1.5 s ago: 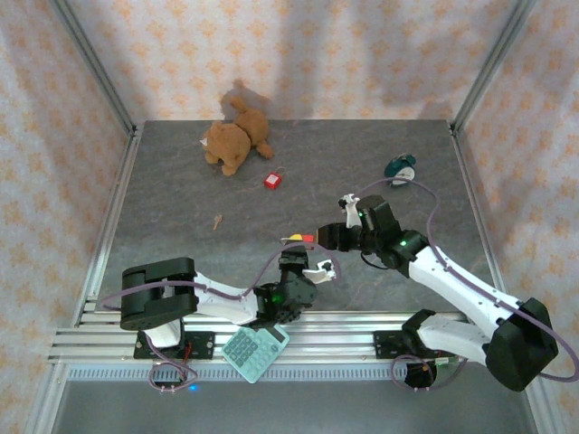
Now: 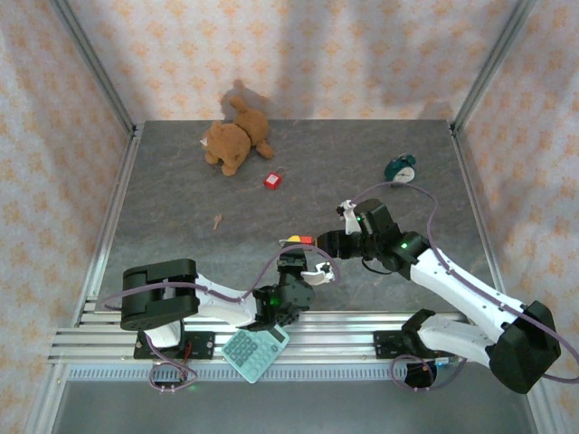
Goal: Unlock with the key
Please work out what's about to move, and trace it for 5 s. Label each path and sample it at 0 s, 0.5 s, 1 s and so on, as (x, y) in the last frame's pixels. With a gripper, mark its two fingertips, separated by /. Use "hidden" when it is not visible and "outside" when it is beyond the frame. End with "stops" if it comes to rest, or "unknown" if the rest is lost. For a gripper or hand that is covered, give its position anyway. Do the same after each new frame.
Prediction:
red padlock with long shackle: (300, 241) (301, 241) (301, 241) (302, 241) (306, 241) (309, 241) (312, 240) (314, 239) (316, 237) (318, 234) (320, 233)
robot's left gripper: (297, 238)/(298, 244) (297, 239)/(298, 245) (297, 239)/(299, 245) (300, 240)/(301, 245) (303, 239)/(304, 244) (307, 238)/(308, 243) (310, 236)/(311, 241) (309, 233)/(313, 243) (286, 233)/(297, 247) (269, 204)/(286, 223) (293, 218)/(301, 238)
robot's right gripper: (318, 244)/(332, 242) (318, 243)/(332, 241) (319, 240)/(333, 238) (320, 234)/(335, 235) (322, 227)/(335, 235) (317, 230)/(324, 240) (317, 233)/(321, 241) (317, 236)/(320, 241) (327, 216)/(331, 221) (330, 220)/(334, 224) (327, 226)/(331, 230)

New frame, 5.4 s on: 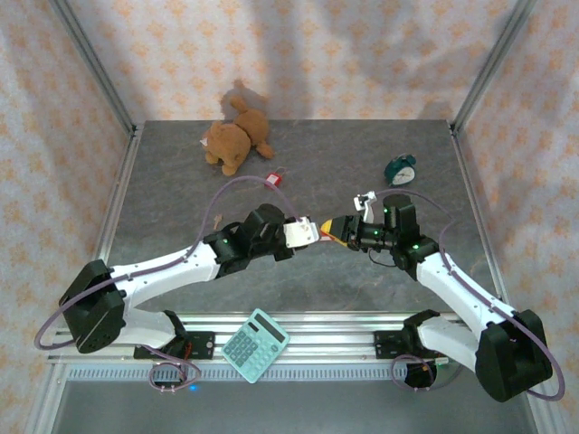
red padlock with long shackle: (320, 234) (321, 234) (320, 233) (320, 233) (320, 234) hidden hidden (324, 224) (329, 223) (333, 222) (335, 225)
robot's left gripper: (304, 225)/(307, 236) (307, 234)/(307, 234) (302, 232)/(302, 232) (292, 218)/(298, 236) (314, 227)/(318, 247) (317, 228)/(321, 241) (318, 230)/(320, 237) (314, 223)/(316, 229) (328, 224)/(328, 227) (334, 223)/(334, 225) (334, 222)/(335, 226)
robot's right gripper: (325, 229)/(329, 232) (325, 228)/(329, 232) (326, 226)/(330, 230) (330, 225)/(334, 229) (324, 230)/(328, 234) (323, 231)/(327, 235) (323, 230)/(327, 233) (335, 213)/(344, 225) (339, 219)/(346, 234) (339, 219)/(344, 230) (341, 221)/(343, 225)

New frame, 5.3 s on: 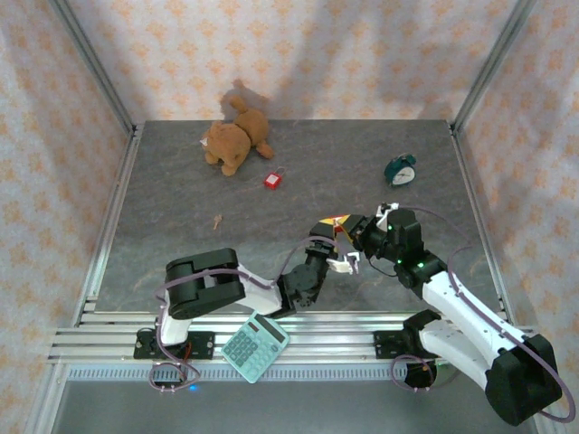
red padlock with long shackle: (337, 226) (328, 235) (318, 243) (317, 245) (317, 246) (317, 247) stops
robot's left gripper: (331, 220)/(333, 231) (268, 219)/(286, 234) (251, 219)/(273, 234) (256, 222)/(277, 239) (259, 223)/(279, 240) (259, 223)/(279, 240) (257, 223)/(278, 240) (238, 208)/(272, 223) (191, 177)/(228, 176) (246, 166)/(272, 172) (258, 175)/(278, 183)
robot's right gripper: (342, 222)/(343, 225) (343, 218)/(345, 221) (327, 239)/(329, 242) (326, 241)/(328, 244) (325, 242)/(328, 245) (325, 241)/(328, 245) (327, 239)/(336, 251) (348, 235)/(362, 247) (353, 223)/(369, 233) (350, 228)/(369, 236) (343, 229)/(363, 238)

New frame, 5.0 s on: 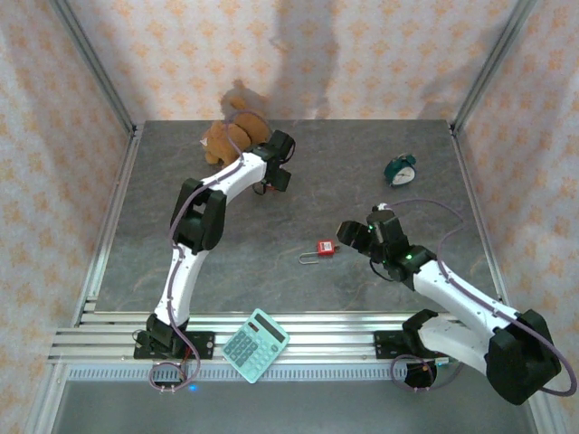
red padlock with short shackle: (274, 179) hidden hidden hidden hidden hidden (286, 228) stops
brass key with ring: hidden hidden hidden hidden hidden hidden (217, 222) (218, 222) (223, 221) (237, 218) hidden
robot's left gripper: (258, 175)/(278, 183) (264, 178)/(277, 183) (266, 179)/(275, 183) (267, 201)/(276, 205) (271, 227)/(288, 237) (199, 204)/(226, 201) (164, 234)/(187, 219) (163, 240)/(186, 224) (167, 242)/(189, 226) (191, 241)/(210, 229) (207, 235)/(226, 225)
robot's right gripper: (343, 229)/(363, 238) (342, 230)/(361, 238) (340, 228)/(359, 236) (343, 225)/(361, 234) (346, 229)/(364, 237) (306, 228)/(320, 228) (226, 222)/(240, 214) (217, 220)/(226, 214) (230, 217)/(230, 217) (283, 210)/(283, 210) (327, 227)/(328, 227)

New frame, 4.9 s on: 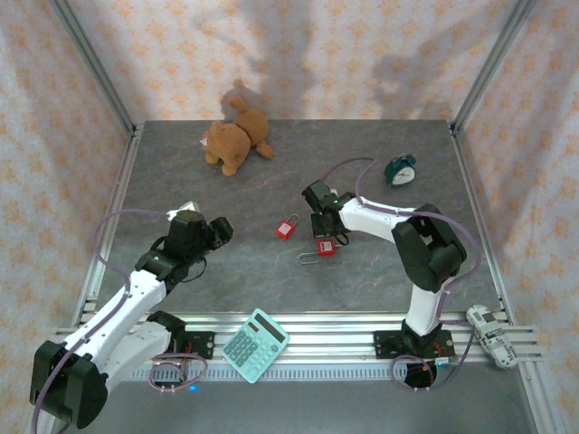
brass key with ring: hidden (316, 231) hidden hidden hidden hidden (318, 216) stops
robot's left gripper: (207, 235)/(226, 225) (205, 235)/(223, 225) (205, 238)/(224, 227) (234, 227)/(254, 227) (285, 220)/(304, 241) (307, 212)/(321, 230) (314, 212)/(324, 224) (320, 215)/(327, 224) (323, 219)/(324, 220) stops
robot's right gripper: (329, 227)/(329, 227) (324, 226)/(329, 225) (326, 222)/(326, 222) (329, 200)/(329, 200) (329, 195)/(329, 195) (326, 209)/(326, 209) (324, 213)/(324, 213) (323, 211)/(323, 211) (325, 209)/(325, 209) (334, 209)/(334, 209) (335, 213)/(335, 213)

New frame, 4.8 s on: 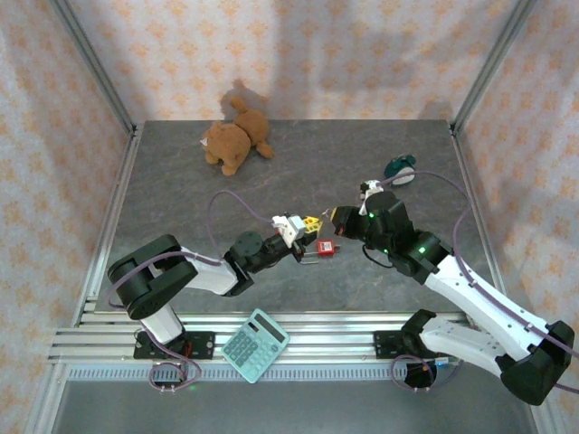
red padlock with short shackle: (286, 228) hidden (286, 228) (286, 228) (286, 228) (286, 228) (286, 228) (286, 228) (281, 230) (260, 240) (263, 245)
brass key with ring: (324, 215) (320, 217) (307, 211) (307, 223) (308, 226) (316, 218) (323, 215) (327, 218) (330, 221) stops
robot's left gripper: (321, 221)/(321, 222) (319, 222)/(319, 222) (303, 220)/(303, 220) (306, 232)/(306, 232) (307, 235)/(307, 235) (288, 215)/(303, 233) (260, 190)/(285, 197) (283, 193)/(311, 207) (268, 201)/(291, 217) (220, 218)/(243, 225) (229, 242)/(250, 247)
robot's right gripper: (335, 213)/(335, 213) (335, 209)/(340, 211) (318, 214)/(332, 210) (306, 223)/(316, 217) (309, 220)/(310, 219) (319, 211)/(319, 211) (331, 206)/(331, 206) (336, 211)/(336, 211) stops

